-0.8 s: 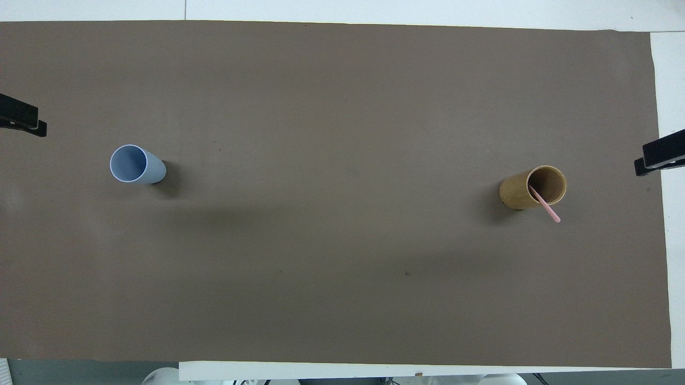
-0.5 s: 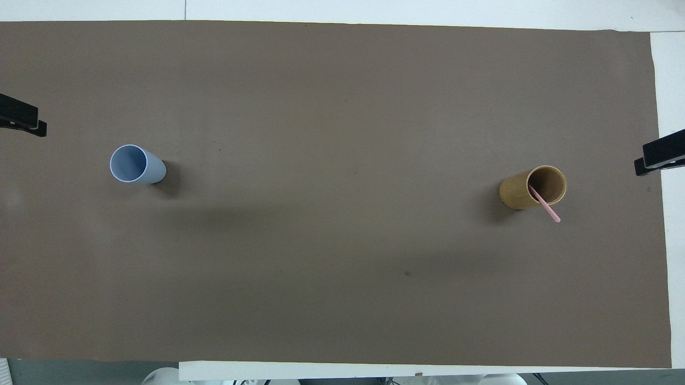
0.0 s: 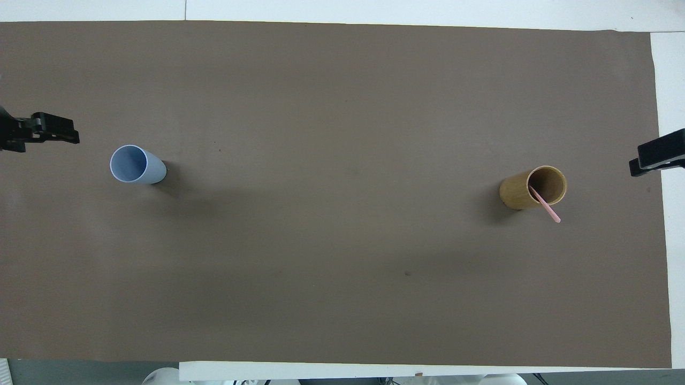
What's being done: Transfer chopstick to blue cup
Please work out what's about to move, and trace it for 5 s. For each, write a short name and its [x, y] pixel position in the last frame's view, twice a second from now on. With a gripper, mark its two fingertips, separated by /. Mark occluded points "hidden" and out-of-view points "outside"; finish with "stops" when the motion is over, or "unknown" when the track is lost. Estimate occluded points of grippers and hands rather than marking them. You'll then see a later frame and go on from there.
blue cup: [137, 165] [137, 165] [155, 159] [220, 161] [278, 176] stops
pink chopstick: [543, 201] [543, 201] [543, 201] [543, 201] [543, 201] [543, 201] [544, 203] [562, 206] [588, 197] [433, 200] [311, 198]
robot's left gripper: [72, 137]/[20, 146] [117, 164]/[76, 174] [128, 165]/[119, 168] [204, 156]/[202, 157] [262, 182]/[260, 183] [271, 160]/[240, 174] [139, 126]/[89, 140] [27, 139]/outside stops
robot's right gripper: outside/[635, 168] [626, 173]/[573, 174] [571, 195]/[526, 195] [560, 209]/[522, 209] [561, 213]/[532, 213] [554, 211]/[534, 211] [547, 212]/[540, 212] [572, 215]/[568, 216] [619, 209]/[613, 211] [438, 213]/[433, 216] [316, 215]/[312, 216]

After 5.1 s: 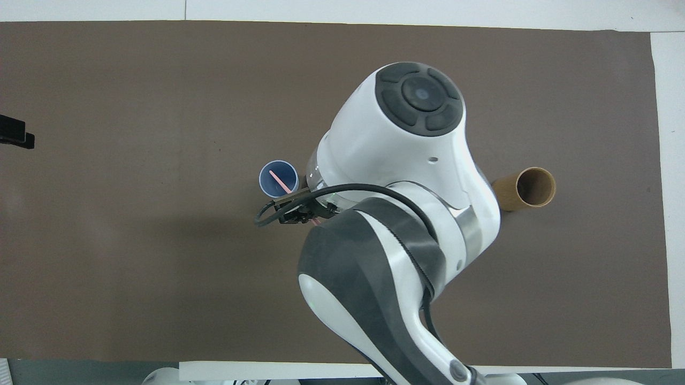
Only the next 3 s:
pink chopstick: [294, 198] [293, 200] [291, 201] [283, 201] [269, 199] stops
robot's right gripper: [310, 216]/[305, 218] [311, 222]/[307, 223] [311, 223]/[307, 225] [314, 214]/[302, 218] [365, 164]/[317, 181] [586, 127]/[526, 127] outside/[638, 163]

